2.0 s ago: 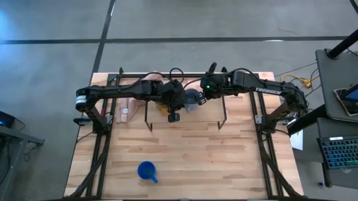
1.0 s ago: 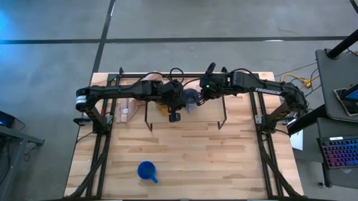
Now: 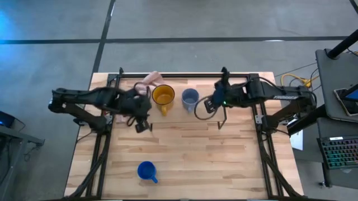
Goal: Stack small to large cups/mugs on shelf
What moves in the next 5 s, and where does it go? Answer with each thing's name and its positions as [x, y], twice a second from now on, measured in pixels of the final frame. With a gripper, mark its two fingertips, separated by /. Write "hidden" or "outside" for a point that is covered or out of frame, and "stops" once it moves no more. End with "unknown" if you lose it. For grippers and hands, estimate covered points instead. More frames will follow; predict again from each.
bright blue mug: [147, 171] [147, 171] [147, 171] [147, 171] [148, 172] [152, 166] [161, 149] [172, 143] [183, 151] stops
robot's left gripper: [149, 111]/[150, 114] [136, 136]/[138, 139] [139, 154]/[141, 157] [141, 163]/[143, 166] [144, 165]/[145, 168] [149, 160]/[149, 160] [165, 127]/[165, 127] [177, 136]/[177, 136] [182, 142]/[182, 142] [187, 143]/[187, 143] [186, 142]/[186, 142]
robot's right gripper: [209, 99]/[213, 96] [208, 109]/[213, 107] [207, 112]/[212, 110] [210, 116]/[214, 114] [210, 117]/[215, 115] [214, 123]/[219, 121] [222, 131]/[226, 130] [219, 134]/[223, 133] [222, 141]/[226, 140] stops

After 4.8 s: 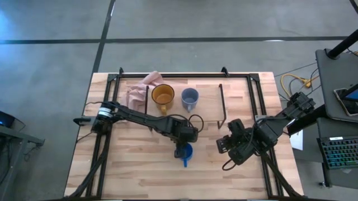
bright blue mug: [185, 152] [185, 152] [184, 153] [184, 154] [184, 154] [184, 154] [184, 154] [182, 154] [182, 150] [185, 144] [188, 138]
robot's left gripper: [186, 143]/[186, 143] [186, 143]/[186, 143] [185, 145]/[185, 145] [186, 144]/[186, 146] [180, 135]/[181, 139] [150, 137]/[149, 141] [143, 139]/[142, 143] [140, 135]/[138, 139] [139, 135]/[138, 139] [137, 133]/[136, 136] [138, 131]/[137, 134]
robot's right gripper: [222, 140]/[226, 139] [222, 140]/[226, 139] [222, 141]/[226, 139] [222, 141]/[226, 139] [216, 150]/[219, 148] [205, 157]/[209, 155] [190, 152]/[196, 149] [188, 152]/[194, 150] [186, 154]/[190, 152] [189, 151]/[189, 151] [195, 135]/[195, 135]

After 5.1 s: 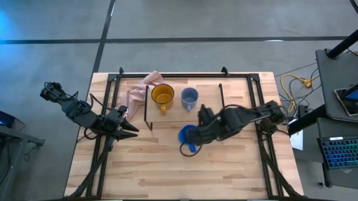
bright blue mug: [189, 136] [205, 119] [214, 105] [212, 100] stops
robot's left gripper: [138, 131]/[137, 134] [138, 128]/[137, 132] [139, 128]/[138, 132] [141, 129]/[140, 132] [142, 129]/[141, 133] [141, 129]/[141, 132] [142, 128]/[141, 131] [141, 134]/[140, 137] [135, 115]/[134, 119] [118, 107]/[117, 111] [133, 113]/[132, 116]
robot's right gripper: [199, 132]/[199, 132] [223, 120]/[223, 120] [223, 101]/[223, 101] [221, 96]/[221, 96] [219, 96]/[219, 96] [218, 93]/[220, 93] [217, 91]/[221, 90] [220, 112]/[222, 108] [213, 122]/[214, 118] [227, 105]/[226, 102] [229, 106]/[229, 103]

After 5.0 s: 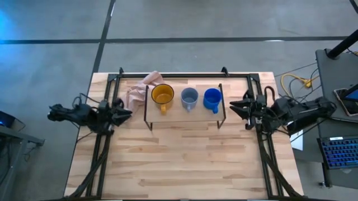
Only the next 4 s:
robot's left gripper: [133, 113]/[132, 116] [140, 121]/[140, 123] [143, 123]/[142, 126] stops

